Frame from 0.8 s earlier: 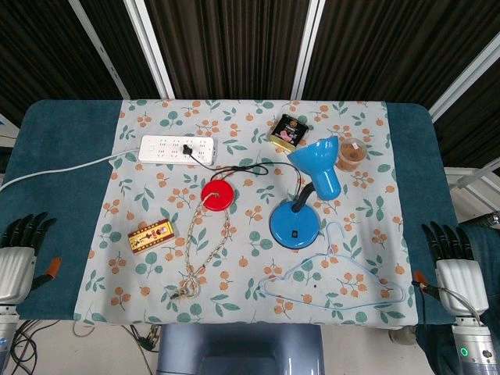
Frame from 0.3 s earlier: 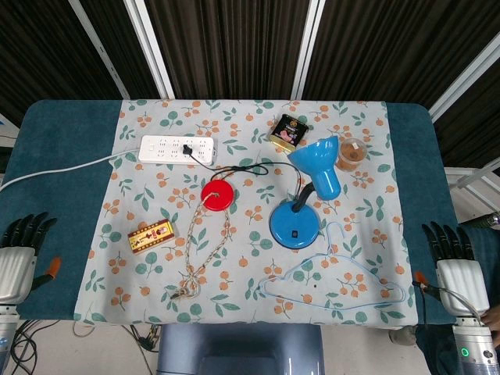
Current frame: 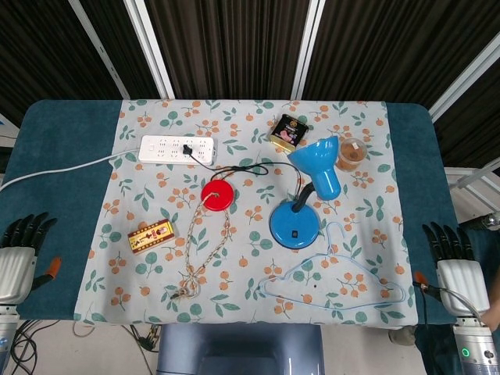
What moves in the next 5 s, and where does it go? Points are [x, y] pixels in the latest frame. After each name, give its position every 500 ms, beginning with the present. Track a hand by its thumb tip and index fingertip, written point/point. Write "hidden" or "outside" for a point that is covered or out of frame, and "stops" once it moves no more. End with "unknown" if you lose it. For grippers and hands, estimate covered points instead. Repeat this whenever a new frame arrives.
right robot hand: [416, 272]/[423, 225] [406, 278]/[409, 230] [370, 271]/[358, 231] [338, 261]/[322, 231] [320, 258]/[300, 232] [316, 259]/[295, 234] [315, 257]/[294, 233] stops
person's right hand: [491, 330]/[478, 321] [479, 295]/[472, 281] [480, 296]/[472, 283] [478, 297]/[471, 283] [483, 299]/[473, 288] [493, 304]/[479, 300] stops
person's left hand: outside [482, 313]/[479, 318] [487, 314]/[484, 318] [484, 315]/[480, 319] [490, 310]/[484, 316] [493, 305]/[489, 315] [490, 305]/[487, 316] stops

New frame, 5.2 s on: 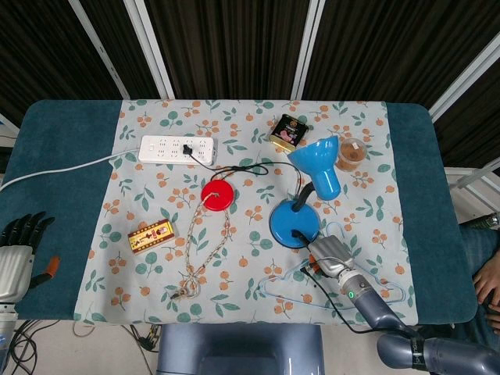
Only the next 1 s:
right robot hand: [311, 255]/[293, 232] [329, 245]/[316, 212] [387, 266]/[380, 220]

